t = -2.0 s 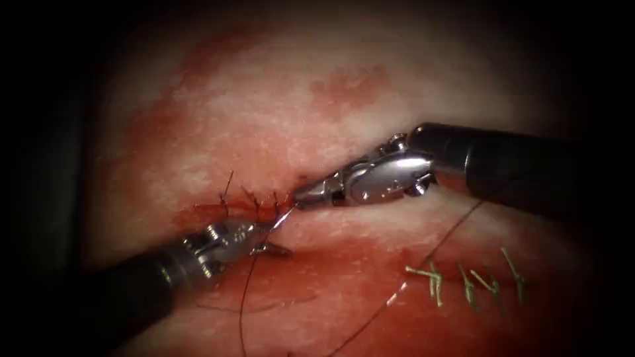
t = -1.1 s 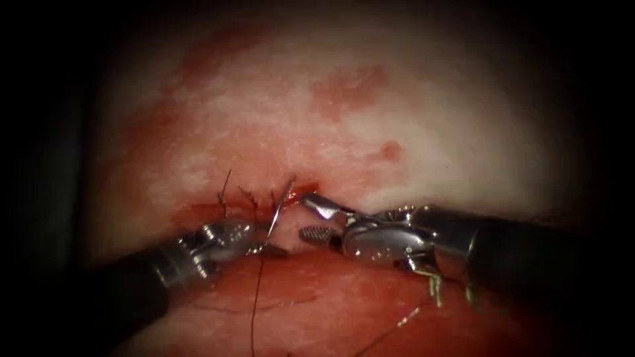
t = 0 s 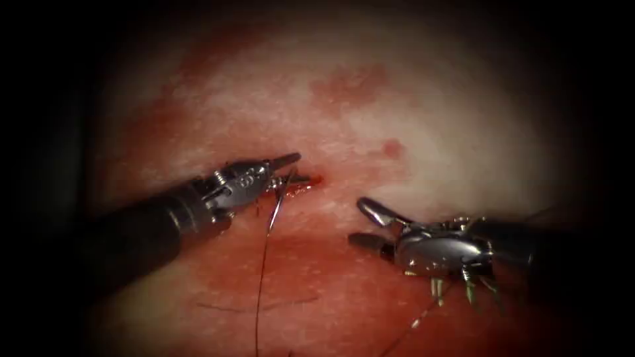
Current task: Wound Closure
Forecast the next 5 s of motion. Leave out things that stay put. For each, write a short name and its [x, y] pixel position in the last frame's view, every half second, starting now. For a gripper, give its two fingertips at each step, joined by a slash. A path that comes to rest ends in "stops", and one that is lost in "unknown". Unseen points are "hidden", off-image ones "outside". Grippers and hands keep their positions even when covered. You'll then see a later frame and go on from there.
curved suture needle with black thread: [280, 200] [268, 178] [271, 188] [272, 197] [274, 196] [296, 200] [326, 194] [321, 196] [317, 202] [314, 208] [316, 214]
left gripper: [300, 156]/[311, 178] [311, 151]/[315, 162] [314, 156]/[316, 162] [316, 163]/[318, 170] [316, 166]/[319, 175] [291, 140]/[315, 195] [289, 144]/[319, 208] [301, 165]/[322, 220] [316, 190]/[325, 226] [323, 208]/[328, 229] [326, 215]/[331, 227]
right gripper: [358, 201]/[348, 239] [354, 195]/[344, 233] [312, 176]/[300, 219] [286, 165]/[275, 201] [282, 175]/[278, 191] [306, 178]/[303, 191] [333, 167]/[331, 179] [326, 160]/[325, 173] [319, 164]/[319, 179] [313, 167]/[314, 192] [306, 161]/[309, 213]

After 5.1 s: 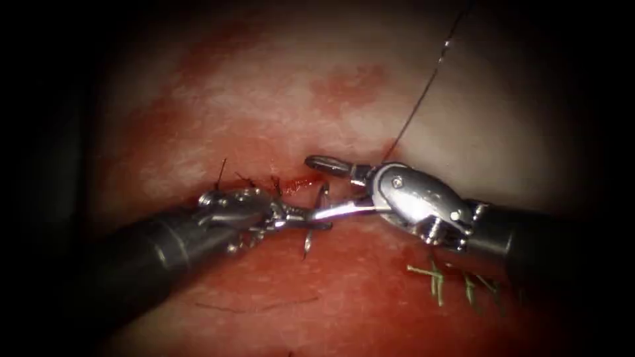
curved suture needle with black thread: [316, 215] [316, 209] [316, 209] [324, 209] [330, 209] [334, 175] [325, 157] [311, 153] [304, 154] [302, 157] [299, 161]
left gripper: [326, 216]/[331, 227] [329, 217]/[332, 222] [329, 212]/[332, 220] [328, 202]/[341, 223] [301, 163]/[334, 225] [297, 198]/[314, 238] [310, 218]/[317, 237] stops
right gripper: [305, 160]/[308, 217] [316, 149]/[307, 205] [311, 156]/[303, 181] [316, 163]/[311, 182] [319, 171]/[316, 184] [323, 146]/[321, 161] [315, 134]/[313, 148] [301, 132]/[299, 146] [295, 134]/[293, 147] [294, 138]/[292, 151] [290, 142]/[289, 155]

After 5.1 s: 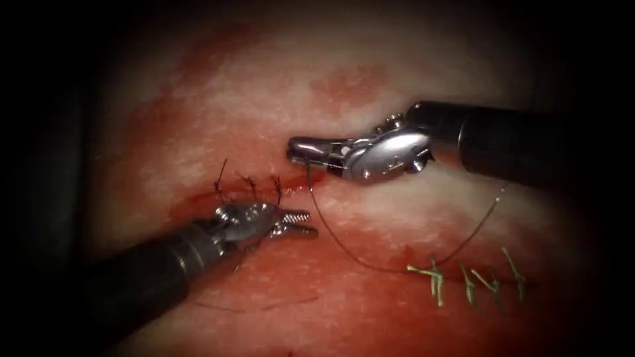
curved suture needle with black thread: [299, 162] [299, 176] [300, 190] [294, 214] [299, 202] [298, 195] [292, 191] [301, 201] [311, 191] [318, 190] [321, 163]
left gripper: [310, 215]/[317, 233] [295, 221]/[302, 238] [280, 227]/[287, 244] [281, 229]/[288, 247] [281, 229]/[288, 247] [283, 230]/[289, 248] [284, 232]/[291, 249] [283, 233]/[291, 249] [284, 234]/[292, 250] stops
right gripper: [289, 143]/[288, 156] [290, 162]/[289, 174] [292, 181]/[290, 192] [284, 201]/[282, 213] [292, 188]/[289, 201] [291, 182]/[287, 197] [284, 181]/[280, 199] [285, 204]/[282, 223] [294, 195]/[289, 236] [297, 193]/[292, 238] [307, 176]/[299, 223]

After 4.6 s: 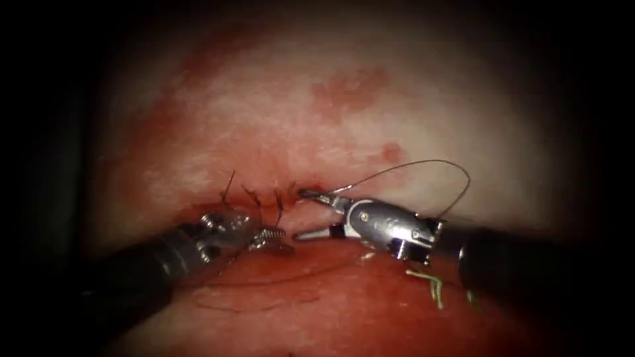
curved suture needle with black thread: [319, 190] [321, 157] [323, 152] [323, 149] [323, 147] [323, 146] [323, 146] [323, 145] [323, 142] [316, 132] [305, 152]
left gripper: [286, 234]/[295, 251] [287, 229]/[296, 253] [277, 191]/[292, 237] [269, 162]/[285, 229] [265, 165]/[274, 222] [288, 149]/[301, 190] [297, 141]/[308, 162] [284, 137]/[301, 169] [291, 137]/[315, 181] [307, 145]/[311, 154] [298, 167]/[298, 176]
right gripper: [298, 192]/[293, 238] [310, 172]/[301, 219] [342, 166]/[333, 215] [367, 165]/[359, 214] [368, 165]/[361, 215] [365, 158]/[359, 209] [361, 160]/[355, 212] [358, 173]/[352, 224] [357, 176]/[351, 226] [355, 178]/[349, 228] [358, 152]/[349, 200]

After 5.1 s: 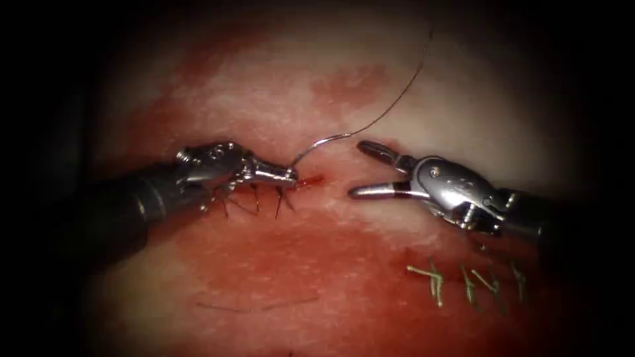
curved suture needle with black thread: [303, 159] [303, 177] [303, 181] [309, 182] [315, 171] [321, 143] [327, 138] [327, 138] [316, 138] [295, 146] [289, 180]
left gripper: [297, 174]/[296, 182] [299, 187]/[297, 195] [298, 192]/[296, 200] [301, 185]/[304, 205] [289, 137]/[316, 216] [298, 108]/[353, 177] [297, 114]/[341, 162] [322, 131]/[331, 142] [308, 134]/[317, 145] [297, 156]/[302, 167] [297, 197]/[300, 204]
right gripper: [358, 145]/[348, 192] [333, 145]/[329, 192] [326, 152]/[325, 193] [328, 155]/[326, 169] [326, 146]/[321, 160] [336, 117]/[327, 130] [343, 116]/[333, 129] [340, 118]/[330, 132] [362, 94]/[326, 142] [323, 124]/[308, 185] [310, 126]/[299, 187]

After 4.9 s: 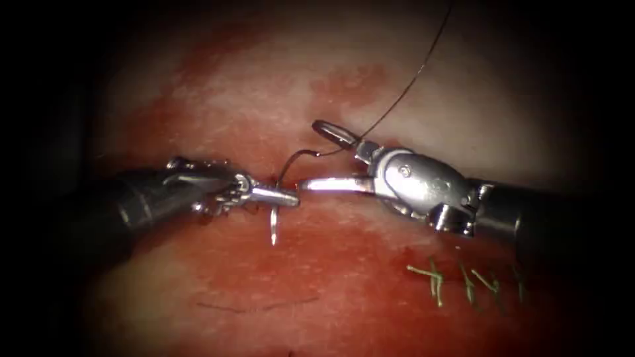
curved suture needle with black thread: [289, 178] [292, 187] [292, 194] [299, 192] [317, 175] [334, 159] [324, 145] [311, 143] [302, 138] [299, 135] [299, 145]
left gripper: [296, 194]/[299, 202] [302, 205]/[304, 212] [305, 210]/[306, 218] [308, 208]/[311, 222] [312, 195]/[319, 223] [316, 182]/[326, 225] [318, 202]/[325, 231] [313, 200]/[320, 225] [313, 213]/[321, 241] [310, 219]/[319, 249] [308, 220]/[316, 252]
right gripper: [314, 124]/[301, 185] [296, 135]/[291, 195] [293, 145]/[289, 185] [297, 146]/[294, 171] [311, 131]/[308, 151] [324, 117]/[322, 132] [314, 115]/[313, 129] [300, 120]/[299, 133] [293, 117]/[291, 130] [289, 120]/[287, 133] [289, 130]/[287, 143]

